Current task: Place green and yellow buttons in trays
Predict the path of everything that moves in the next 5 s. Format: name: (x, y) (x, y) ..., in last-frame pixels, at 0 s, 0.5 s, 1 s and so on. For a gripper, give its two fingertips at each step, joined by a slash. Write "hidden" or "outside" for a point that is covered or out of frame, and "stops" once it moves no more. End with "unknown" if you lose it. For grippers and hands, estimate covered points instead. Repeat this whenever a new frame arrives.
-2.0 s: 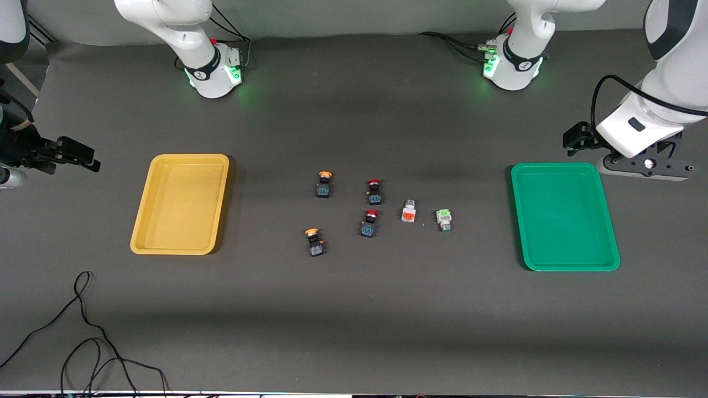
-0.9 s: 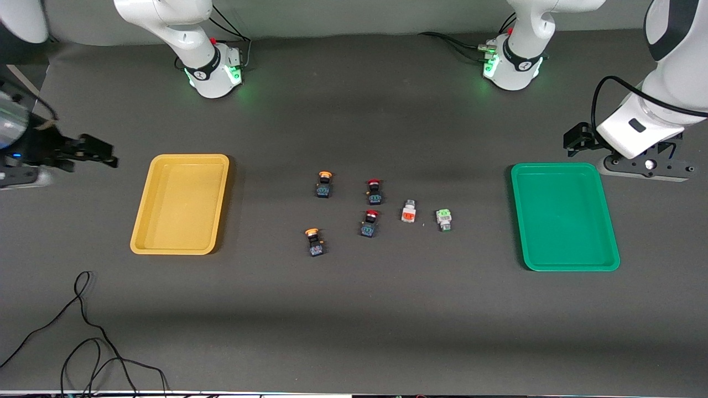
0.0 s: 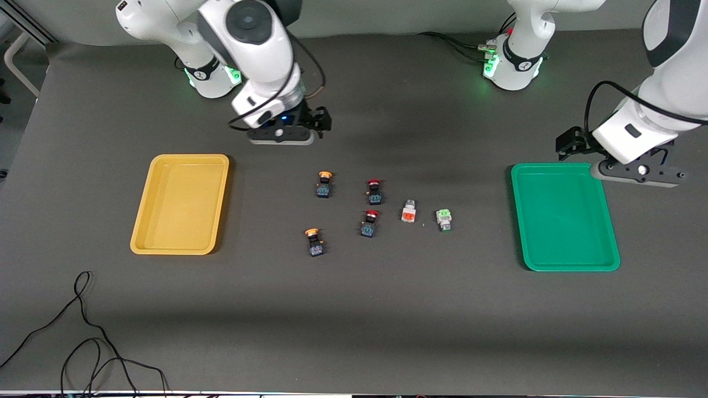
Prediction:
yellow-capped black button: (323, 185) (323, 185) (323, 185) hidden hidden hidden hidden (159, 207) (165, 211) (168, 215) (168, 217)
white and green button: (444, 219) (444, 219) (444, 219) (444, 219) hidden hidden (473, 206) (545, 207) (584, 216) (587, 220) hidden
robot's left gripper: (562, 157)/(608, 161) (510, 191)/(550, 195) (463, 225)/(498, 226) (447, 232)/(477, 231) (430, 221)/(459, 219) (435, 221)/(454, 220) (451, 215)/(464, 213) (549, 211)/(565, 212) (595, 219)/(609, 222) (579, 219)/(592, 223) (574, 215)/(604, 224)
robot's right gripper: (282, 135)/(318, 136) (288, 150)/(322, 153) (304, 178)/(333, 182) (310, 181)/(337, 183) (317, 183)/(329, 185) (313, 181)/(326, 182) (265, 181)/(280, 180) (135, 207)/(151, 204) (155, 208)/(167, 207) (158, 213)/(172, 211) (138, 219)/(167, 214)

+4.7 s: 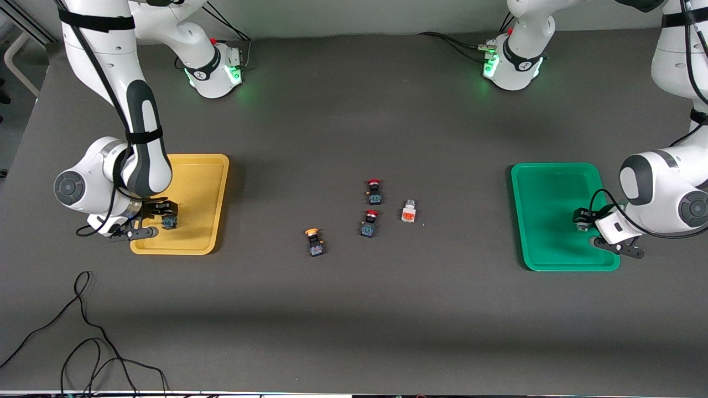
yellow-capped black button: (315, 242) (315, 242) (315, 242) (315, 242) (315, 242) hidden hidden hidden (316, 220) (254, 206) (190, 205)
white and orange button: (408, 211) (408, 211) (408, 211) (408, 211) hidden hidden hidden hidden (531, 194) (570, 219) (551, 221)
robot's left gripper: (576, 220)/(592, 224) (575, 210)/(607, 218) (510, 202)/(545, 205) (431, 216)/(463, 213) (397, 223)/(426, 220) (397, 216)/(425, 214) (400, 216)/(420, 214) (431, 207)/(445, 206) (526, 196)/(542, 197) (563, 221)/(578, 224) (543, 222)/(556, 225)
robot's right gripper: (153, 215)/(174, 212) (125, 220)/(156, 214) (138, 223)/(173, 217) (250, 227)/(285, 219) (285, 241)/(317, 232) (299, 251)/(328, 244) (299, 255)/(326, 248) (311, 254)/(323, 252) (310, 233)/(324, 232) (245, 219)/(260, 219) (168, 218)/(182, 216)

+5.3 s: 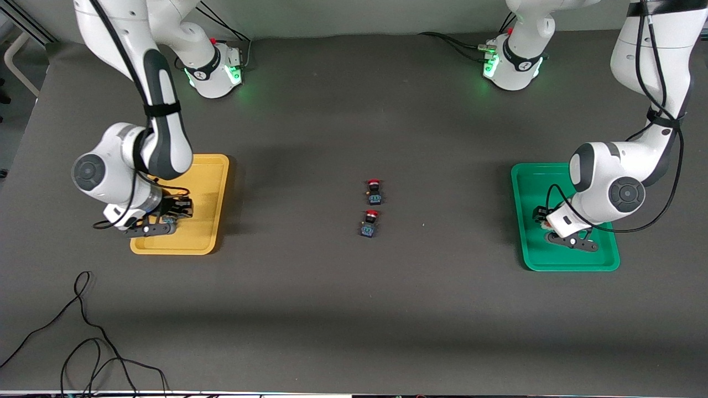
yellow-capped black button: (183, 205) (198, 207) stops
robot's left gripper: (538, 220)/(558, 224) (566, 199)/(604, 207) (602, 166)/(651, 172) (603, 162)/(652, 167) (600, 157)/(649, 162) stops
robot's right gripper: (176, 215)/(189, 214) (189, 216)/(203, 214) (184, 219)/(211, 216) (177, 209)/(208, 205) (154, 200)/(191, 193) (126, 191)/(167, 185) (89, 182)/(130, 176) (67, 170)/(108, 166) (61, 168)/(102, 164) stops

